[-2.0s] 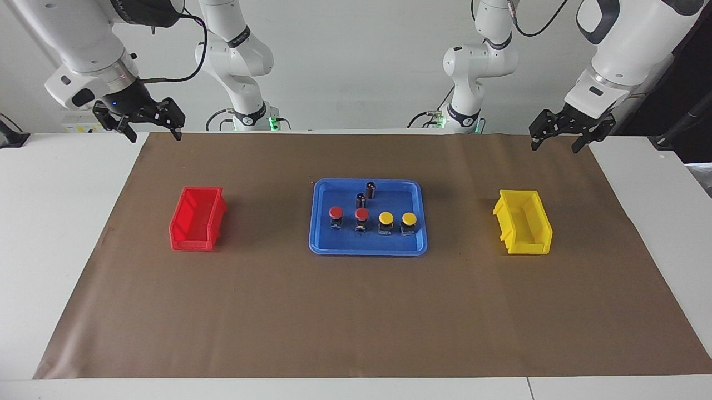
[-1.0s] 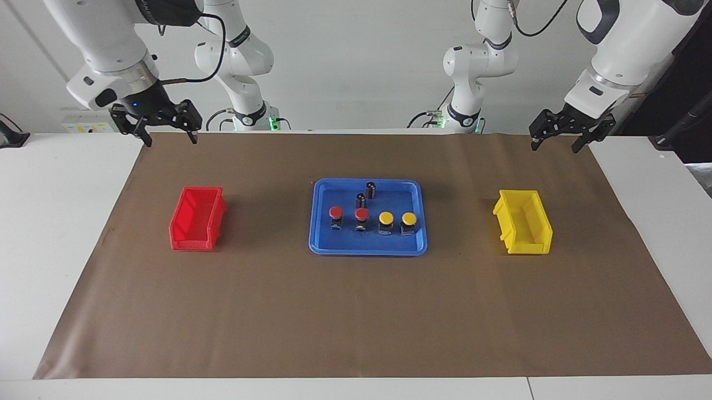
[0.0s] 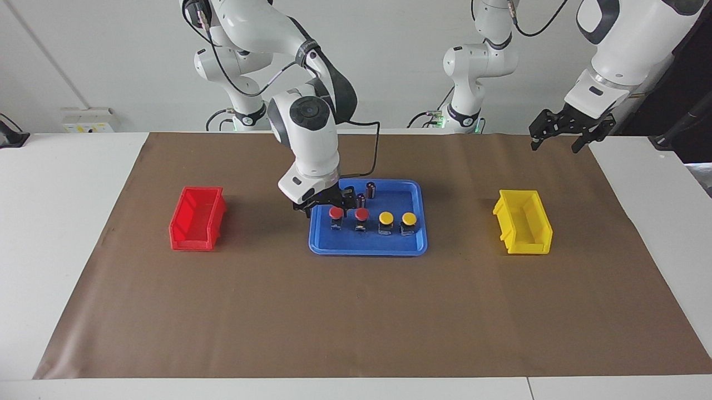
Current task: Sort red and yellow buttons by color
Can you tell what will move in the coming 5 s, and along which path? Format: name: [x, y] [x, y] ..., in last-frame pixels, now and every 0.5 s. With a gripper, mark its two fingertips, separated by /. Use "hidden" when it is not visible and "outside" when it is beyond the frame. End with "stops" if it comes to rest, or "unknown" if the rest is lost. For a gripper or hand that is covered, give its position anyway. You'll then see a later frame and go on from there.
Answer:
red push button: [336, 218] [336, 218] [336, 217] [335, 217] [268, 198] [199, 193] [192, 200] [200, 205] stops
yellow push button: [408, 223] [408, 223] [408, 223] [408, 223] [408, 223] [408, 223] [408, 223] [408, 223] [408, 223] [414, 220] [467, 211]
robot's left gripper: [536, 147]/[574, 149] [536, 147]/[574, 149] [537, 147]/[575, 149] [540, 147]/[578, 149] [521, 166]/[557, 166] [415, 201]/[442, 199] [401, 219]/[424, 217] [399, 219]/[422, 217] [403, 220]/[416, 218] [406, 217]/[419, 215] [456, 194]/[470, 192]
robot's right gripper: [310, 216]/[343, 215] [317, 217]/[348, 216] [320, 217]/[345, 216] [327, 217]/[340, 216] [277, 202]/[293, 201] [174, 189]/[190, 187] [179, 200]/[194, 197] [190, 205]/[204, 203] [190, 205]/[205, 203] [176, 197]/[204, 191] [278, 200]/[310, 197]

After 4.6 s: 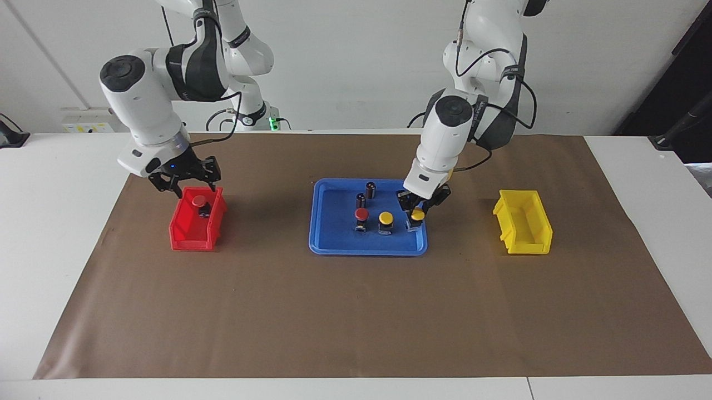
red push button: [360, 219] [360, 219] [360, 219] [360, 219] [360, 219] [352, 219] [302, 219] [207, 218] [192, 221] [195, 223] [197, 223]
yellow push button: [415, 220] [474, 209] [521, 202] [526, 207] [521, 209] stops
robot's left gripper: [409, 215]/[422, 213] [465, 193]/[479, 192] [526, 196]/[540, 196] [525, 201]/[538, 200] [518, 206]/[531, 205] [515, 207]/[532, 207] [522, 199]/[549, 198] [433, 202]/[466, 204] [373, 219]/[403, 221] [371, 221]/[392, 221] [379, 224]/[392, 224]
robot's right gripper: [180, 196]/[211, 190] [293, 201]/[324, 198] [352, 216]/[381, 216] [350, 220]/[376, 220] [349, 218]/[370, 218] [353, 218]/[366, 217] [278, 210]/[293, 209] [170, 214]/[186, 210] [179, 219]/[194, 216] [186, 223]/[200, 220] [180, 222]/[203, 217]

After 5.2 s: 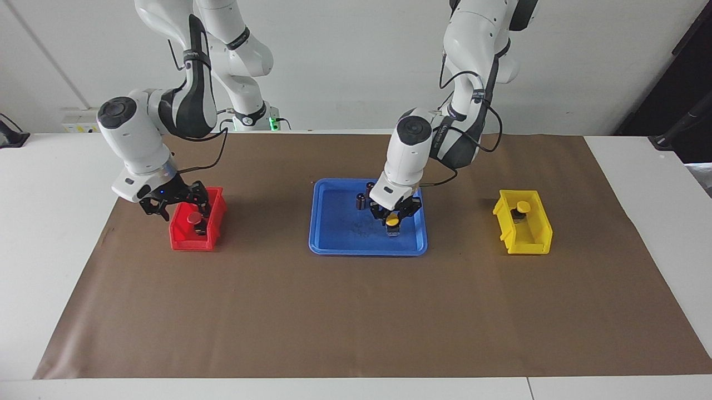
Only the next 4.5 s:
yellow push button: [393, 224] [470, 226] [491, 226] [512, 226] [528, 227] stops
robot's left gripper: [385, 224]/[397, 223] [466, 223]/[480, 223] [521, 227]/[535, 227] [527, 224]/[540, 225] [522, 224]/[534, 225] [520, 226]/[532, 227] [519, 227]/[536, 227] [524, 227]/[543, 227] [538, 200]/[572, 203] [556, 153]/[596, 157]
robot's right gripper: [169, 219]/[201, 212] [149, 180]/[189, 176] [122, 143]/[163, 142] [115, 143]/[155, 143] [120, 144]/[161, 143] stops

